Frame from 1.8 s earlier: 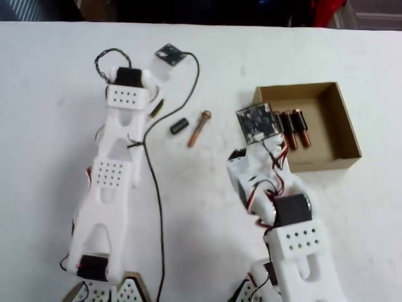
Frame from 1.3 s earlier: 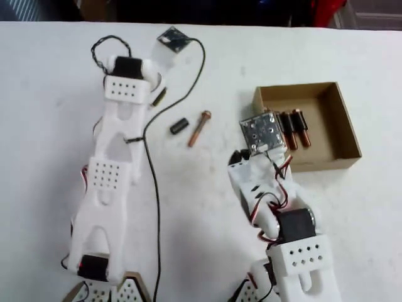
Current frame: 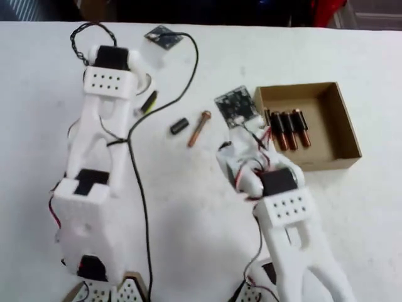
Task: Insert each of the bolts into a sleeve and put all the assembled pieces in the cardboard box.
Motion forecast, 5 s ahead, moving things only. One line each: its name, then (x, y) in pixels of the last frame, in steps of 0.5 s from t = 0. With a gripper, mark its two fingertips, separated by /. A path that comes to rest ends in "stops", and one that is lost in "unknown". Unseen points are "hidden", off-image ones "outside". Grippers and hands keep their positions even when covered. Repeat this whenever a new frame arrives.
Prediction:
left gripper: (126, 118)/(138, 125) (116, 135)/(128, 142) (104, 153)/(117, 159) (101, 174)/(114, 179) (86, 183)/(99, 186) (70, 188)/(83, 188) (65, 189)/(78, 188) stops
right gripper: (224, 144)/(232, 142) (212, 141)/(222, 136) (202, 133)/(212, 127) (198, 130)/(208, 119) (196, 131)/(202, 116) (195, 132)/(197, 114) (190, 134)/(187, 116) (185, 135)/(178, 119) (183, 134)/(177, 120) (184, 132)/(179, 121) (190, 135)/(190, 123)

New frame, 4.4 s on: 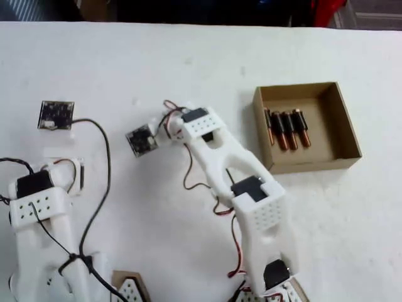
left gripper: (63, 189)/(77, 188) (63, 189)/(77, 189) (68, 190)/(81, 190) (72, 191)/(85, 191) (72, 191)/(85, 191) (72, 191)/(86, 191) (73, 190)/(87, 191) (76, 189)/(89, 191) (76, 189)/(89, 191) (76, 189)/(90, 191) (86, 189)/(99, 192)
right gripper: (182, 131)/(177, 121) (189, 134)/(188, 123) (205, 142)/(208, 131) (220, 154)/(227, 144) (222, 174)/(229, 164) (224, 178)/(231, 169) (225, 180)/(233, 171) (227, 180)/(235, 170) (232, 176)/(240, 167) (242, 163)/(251, 155) (250, 164)/(259, 156)

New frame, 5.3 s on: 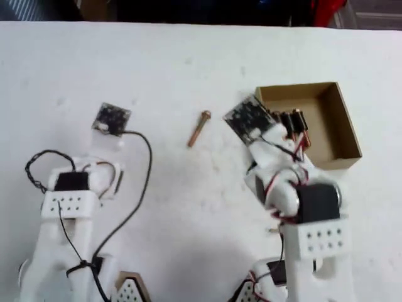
black sleeve: hidden hidden hidden (246, 167) (246, 167) (254, 167) stops
left gripper: (99, 189)/(112, 193) (107, 182)/(119, 188) (123, 178)/(135, 186) (144, 151)/(155, 159) (168, 134)/(180, 142) (187, 121)/(200, 129) (190, 123)/(208, 135) (190, 123)/(210, 136) (192, 122)/(210, 132) (192, 122)/(209, 133) (194, 126)/(207, 134)
right gripper: (251, 166)/(260, 160) (238, 172)/(248, 166) (231, 175)/(243, 170) (237, 169)/(249, 165) (239, 167)/(252, 163) (247, 167)/(260, 164) stops

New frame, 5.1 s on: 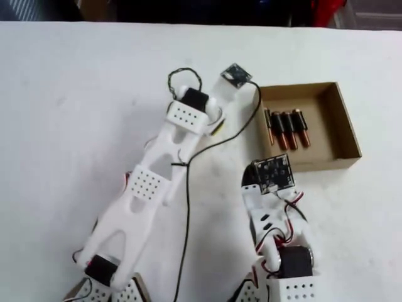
black sleeve: (255, 167) (255, 167) (250, 168) (236, 173) (226, 177) (226, 177) (226, 177) (220, 177) (208, 177) (202, 175) (199, 160)
copper bolt: hidden hidden hidden hidden hidden hidden (128, 160) (129, 159) hidden (128, 157) (126, 152)
left gripper: (195, 126)/(207, 135) (194, 128)/(204, 136) (185, 130)/(194, 137) (153, 141)/(163, 147) (127, 150)/(137, 155) (124, 155)/(134, 161) (125, 156)/(135, 162) (126, 157)/(136, 163) (127, 156)/(137, 161) (126, 153)/(136, 159) (125, 147)/(136, 152)
right gripper: (248, 166)/(261, 163) (248, 166)/(261, 163) (243, 168)/(256, 164) (229, 173)/(241, 168) (220, 177)/(231, 172) (220, 177)/(231, 172) (220, 177)/(231, 172) (213, 178)/(225, 171) (201, 178)/(212, 170) (195, 176)/(207, 167) (190, 158)/(203, 150)

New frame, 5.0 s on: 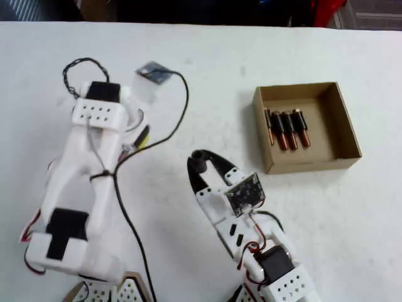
black sleeve: (199, 160) (199, 153) (198, 151) (198, 154) (198, 154) (198, 155) (198, 155) hidden hidden (198, 155) (198, 155)
copper bolt: (126, 152) (143, 113) hidden (188, 95) (189, 105) (192, 115) (196, 122) (198, 121) (198, 121) (196, 121) (194, 121)
left gripper: (125, 147)/(136, 152) (139, 119)/(151, 123) (158, 89)/(171, 93) (179, 89)/(194, 97) (183, 100)/(198, 108) (186, 110)/(203, 116) (190, 116)/(207, 122) (192, 115)/(208, 121) (192, 115)/(209, 121) (190, 115)/(206, 121) (187, 115)/(204, 121)
right gripper: (190, 158)/(203, 150) (189, 149)/(203, 142) (189, 147)/(203, 140) (189, 151)/(203, 143) stops

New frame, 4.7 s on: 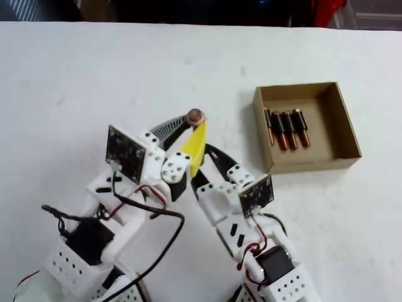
copper bolt: (195, 121) (193, 121) (192, 121) (191, 121) (194, 125) (198, 132) (200, 138) (200, 139) (200, 139) (200, 141) (199, 148)
left gripper: (188, 115)/(205, 121) (186, 115)/(203, 121) (184, 115)/(202, 121) (183, 115)/(201, 121) (186, 120)/(204, 125) (191, 126)/(207, 133) (194, 132)/(210, 140) (194, 133)/(210, 140) (194, 133)/(210, 140) (193, 132)/(212, 141) (191, 129)/(216, 144)

